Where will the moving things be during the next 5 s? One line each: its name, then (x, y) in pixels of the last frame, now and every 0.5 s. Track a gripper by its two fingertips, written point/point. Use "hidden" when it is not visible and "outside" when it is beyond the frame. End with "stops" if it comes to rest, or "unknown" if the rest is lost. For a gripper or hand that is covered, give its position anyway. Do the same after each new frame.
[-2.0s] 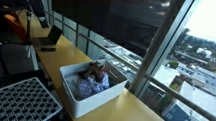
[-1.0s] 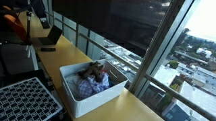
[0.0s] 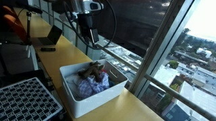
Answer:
brown plush animal: (92, 71) (92, 71) (93, 71) (93, 75) (93, 73) (92, 55) (86, 34) (74, 49) (74, 61) stops
gripper: (95, 48)/(88, 44) (98, 66)/(91, 60) (97, 79)/(91, 72) (97, 87)/(91, 81) (97, 76)/(95, 74) (95, 50)/(94, 50) (87, 29)/(87, 29) (76, 45)/(75, 45) (80, 46)/(76, 44) (96, 52)/(89, 49) (100, 83)/(92, 78)

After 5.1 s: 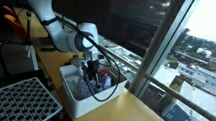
purple patterned garment: (95, 85) (93, 87) (95, 85) (98, 69) (100, 45) (90, 21) (75, 21) (76, 11) (75, 7) (76, 19) (76, 35)
gripper: (99, 87)/(91, 81) (91, 93)/(87, 86) (92, 86)/(91, 83) (97, 63)/(96, 63) (103, 27)/(102, 27) outside (74, 8)/(73, 8) outside outside (76, 0)/(75, 0) (77, 17)/(76, 17)

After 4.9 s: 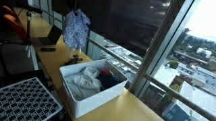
purple patterned garment: (76, 30) (74, 62) stops
off-white garment: (84, 79) (84, 79) (84, 79) (84, 79) (84, 79) (84, 82) (84, 83) (85, 80) (88, 70) (92, 49) (89, 20)
light grey cloth: (82, 91) (82, 91) (82, 91) (82, 91) (82, 91) (82, 92) (82, 92) (83, 90) (85, 86) (91, 77) (93, 75)
gripper: (76, 16)/(76, 15) (77, 22)/(72, 21) (89, 30)/(81, 29) (97, 54)/(90, 50) (90, 73)/(85, 67) (90, 89)/(85, 82) (89, 90)/(87, 84) (90, 82)/(90, 82) (92, 67)/(92, 67) (98, 36)/(98, 36) outside

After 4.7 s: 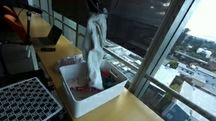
off-white garment: (94, 34) (83, 8) (78, 15) (74, 25) (77, 39) (76, 49) (76, 55) (75, 59) stops
light grey cloth: (95, 70) (92, 80) (92, 81) (92, 81) (92, 81) (92, 81) (92, 81) (92, 81) (92, 81) (91, 84) (90, 87)
magenta cloth: (92, 81) (81, 86) (80, 86) stops
gripper: (99, 17)/(99, 17) outside outside (81, 11)/(81, 11) (82, 28)/(82, 28) (81, 35)/(81, 35) (79, 38)/(76, 37) (89, 40)/(82, 39) (101, 56)/(94, 53) (100, 76)/(93, 71) (97, 91)/(90, 85)

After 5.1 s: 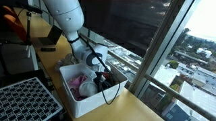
light grey cloth: (89, 87) (90, 85) (91, 79) (98, 54) (93, 19) (73, 4) (65, 7) (63, 27) (62, 41) (65, 51) (68, 53)
magenta cloth: (80, 87) (81, 87) (84, 86) (94, 67) (90, 37) (74, 18) (64, 22) (62, 40) (60, 52) (60, 57) (61, 57)
dark blue garment: (104, 86) (104, 85) (104, 82) (107, 64) (105, 42) (86, 25) (76, 27) (75, 40) (75, 49) (75, 56) (77, 57)
red plush with green leaves: (108, 77) (108, 77) (109, 76) hidden (104, 79) stops
gripper: (98, 92)/(91, 85) (97, 86)/(94, 83) (97, 76)/(96, 74) (106, 49)/(103, 48) (100, 12)/(97, 12) outside outside (69, 25)/(67, 24) (68, 37)/(66, 36) (72, 48)/(70, 47) (78, 53)/(75, 52)

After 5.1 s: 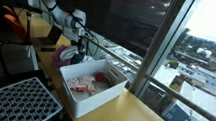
light grey cloth: (69, 53) (64, 52) (49, 55) stops
magenta cloth: (61, 57) (59, 59) (54, 59) stops
dark blue garment: (77, 57) (74, 56) (71, 54) stops
red plush with green leaves: (104, 79) (104, 79) (104, 79) (104, 79) (104, 79) (104, 79) (105, 78) (106, 67) (97, 48) (86, 47) (83, 60)
gripper: (79, 53)/(75, 52) (86, 41)/(78, 38) (101, 37)/(92, 35) (108, 58)/(99, 53) (103, 72)/(95, 67) (106, 79)/(99, 73) (104, 81)/(99, 77) (106, 67)/(104, 66) (97, 47)/(96, 46) (86, 47)/(84, 46) (87, 51)/(81, 48)

